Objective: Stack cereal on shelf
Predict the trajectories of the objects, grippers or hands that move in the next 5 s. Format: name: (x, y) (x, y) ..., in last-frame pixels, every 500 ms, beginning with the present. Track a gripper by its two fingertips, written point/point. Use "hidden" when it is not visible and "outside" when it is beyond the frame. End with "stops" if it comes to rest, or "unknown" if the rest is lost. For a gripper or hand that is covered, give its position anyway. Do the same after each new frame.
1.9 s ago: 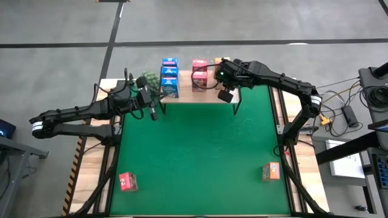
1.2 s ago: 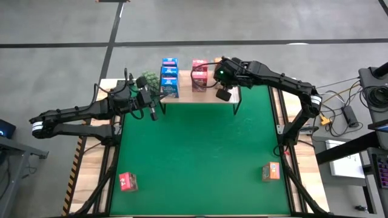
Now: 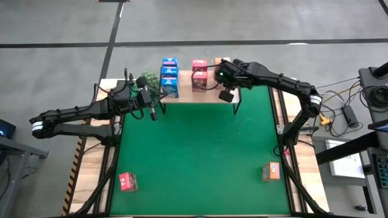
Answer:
robot's right gripper: (225, 81)/(225, 81) (226, 83)/(226, 83) (226, 82)/(226, 82) (224, 82)/(224, 82) (224, 83)/(224, 83) (217, 105)/(217, 105) (226, 144)/(226, 144) (242, 162)/(242, 162) (259, 164)/(260, 164) (263, 170)/(274, 169) (265, 172)/(281, 170)

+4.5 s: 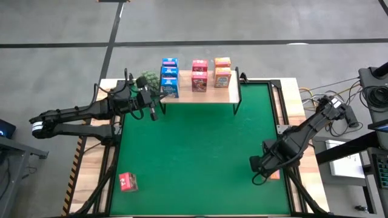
orange cereal box: (271, 171) hidden hidden hidden hidden (255, 166) (236, 149) (220, 124) (218, 105) (220, 89) (224, 88)
robot's right gripper: (263, 170)/(274, 169) (265, 172)/(281, 170) (267, 176)/(281, 173) (266, 174)/(277, 172) (268, 174)/(275, 172) (262, 171)/(269, 170) (237, 151)/(243, 149) (223, 125)/(228, 121) (223, 107)/(226, 101) (222, 89)/(223, 83) (225, 89)/(226, 83)

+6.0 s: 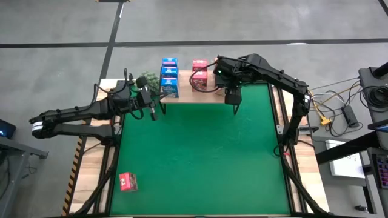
robot's right gripper: (226, 90)/(227, 83) (225, 90)/(226, 83) (225, 90)/(226, 82) (224, 89)/(226, 80) (222, 96)/(224, 88) (224, 106)/(225, 105) (226, 101)/(226, 101) (229, 99)/(229, 99) stops

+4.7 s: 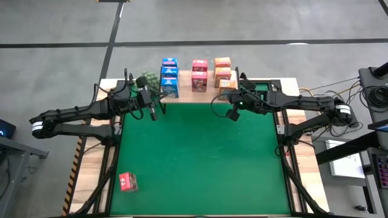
robot's right gripper: (229, 97)/(229, 97) (234, 99)/(234, 99) (237, 90)/(237, 90) (233, 88)/(233, 87) (232, 86)/(232, 86) (232, 86)/(232, 86) (231, 86)/(232, 86) (231, 86)/(231, 86) (231, 86)/(231, 86) (233, 84)/(233, 84) (227, 92)/(227, 92)

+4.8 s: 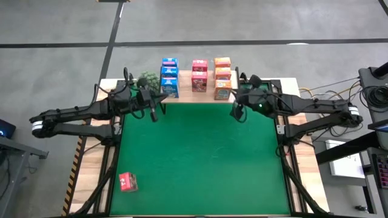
robot's left gripper: (168, 94)/(168, 94) (170, 101)/(170, 101) (154, 126)/(154, 126) (140, 160)/(144, 161) (124, 181)/(134, 181) (117, 181)/(128, 181) (120, 180)/(131, 181) stops
robot's right gripper: (231, 89)/(231, 89) (224, 95)/(224, 95) (222, 100)/(222, 100) stops

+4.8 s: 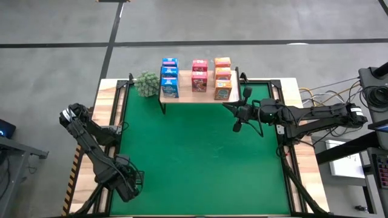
red cereal box: hidden hidden hidden (174, 154) (182, 129) (190, 106) (192, 93) (193, 91) (196, 91) stops
robot's left gripper: (121, 178)/(130, 179) (122, 179)/(130, 181) (143, 167)/(149, 171) (164, 149)/(167, 156) (177, 120)/(178, 129) (182, 96)/(183, 105) (189, 83)/(189, 92) (190, 83)/(189, 91) (193, 85)/(192, 93) (194, 83)/(193, 91) (195, 80)/(195, 90)

